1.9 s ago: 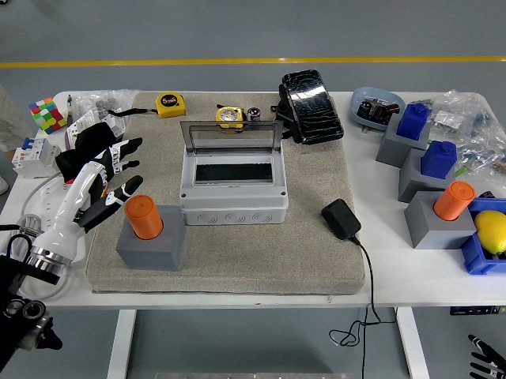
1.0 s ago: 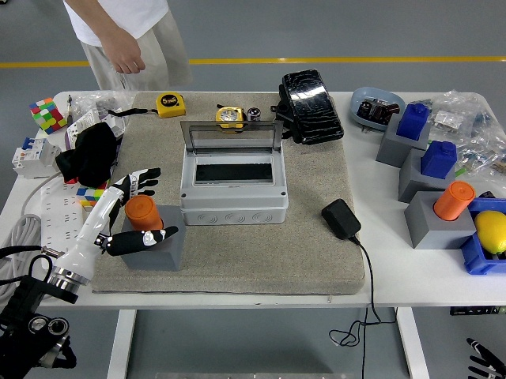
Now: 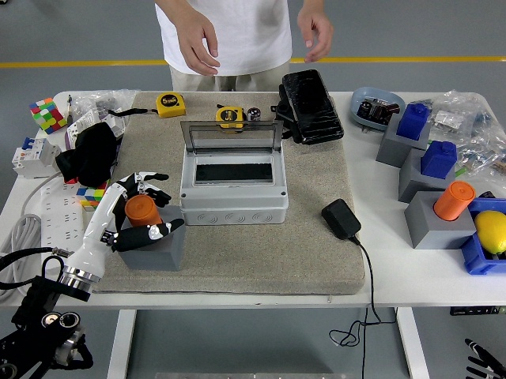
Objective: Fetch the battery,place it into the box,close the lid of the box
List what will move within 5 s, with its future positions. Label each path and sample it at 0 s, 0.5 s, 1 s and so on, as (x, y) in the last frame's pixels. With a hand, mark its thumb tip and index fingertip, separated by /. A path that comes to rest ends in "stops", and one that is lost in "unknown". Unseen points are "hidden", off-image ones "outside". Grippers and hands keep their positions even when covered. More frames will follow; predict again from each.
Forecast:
orange cylindrical battery: (145, 219) (143, 220) (142, 218) (151, 210) (180, 185) (215, 177) (235, 175) (239, 169) (236, 170) (240, 172) (244, 172)
left robot hand: (183, 221)/(168, 177) (179, 214)/(167, 187) (177, 205)/(163, 197) (187, 195)/(173, 190) (215, 185)/(207, 172) (249, 187)/(246, 166) (266, 187)/(268, 164) (264, 182)/(271, 157) (262, 182)/(275, 158) (267, 186)/(287, 153) (277, 161)/(294, 118)
human hand on the left: (216, 54)/(219, 66) (174, 46)/(170, 58) (175, 56)/(173, 65) (177, 61)/(174, 70) (175, 60)/(172, 67) (174, 60)/(172, 66) (176, 60)/(174, 67) stops
human hand on the right: (308, 45)/(306, 61) (280, 126)/(291, 155) (276, 129)/(287, 169) (275, 131)/(286, 171) stops

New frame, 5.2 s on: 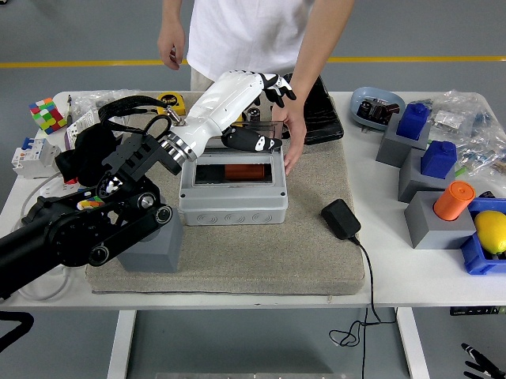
transparent box lid: (232, 137) (232, 138) (233, 146) (233, 166) stops
left robot hand: (281, 143)/(295, 98) (275, 147)/(265, 106) (271, 154)/(259, 129) (255, 177)/(245, 153) (226, 153)/(217, 131) (163, 116)/(154, 99) (125, 106)/(108, 89) (116, 101)/(101, 86) (106, 97)/(92, 82) (103, 99)/(90, 86) (103, 99)/(90, 87)
right robot hand: (463, 344)/(466, 362) (464, 345)/(466, 363) (464, 346)/(467, 363) (465, 345)/(469, 363) (468, 343)/(471, 361) (470, 340)/(472, 358) (469, 338)/(472, 356) (465, 341)/(467, 358) (459, 343)/(461, 361) (454, 346)/(454, 363) (453, 345)/(454, 363)
human hand on the left: (179, 63)/(177, 69) (179, 63)/(177, 70) (179, 64)/(177, 70) (177, 62)/(176, 68) (171, 51)/(169, 56) outside outside outside outside outside outside
human hand on the right: (275, 134)/(286, 172) (272, 137)/(286, 173) (270, 139)/(286, 174) (270, 141)/(286, 172) (259, 123)/(274, 147) (180, 55)/(186, 61) (17, 65)/(27, 74) outside outside outside outside

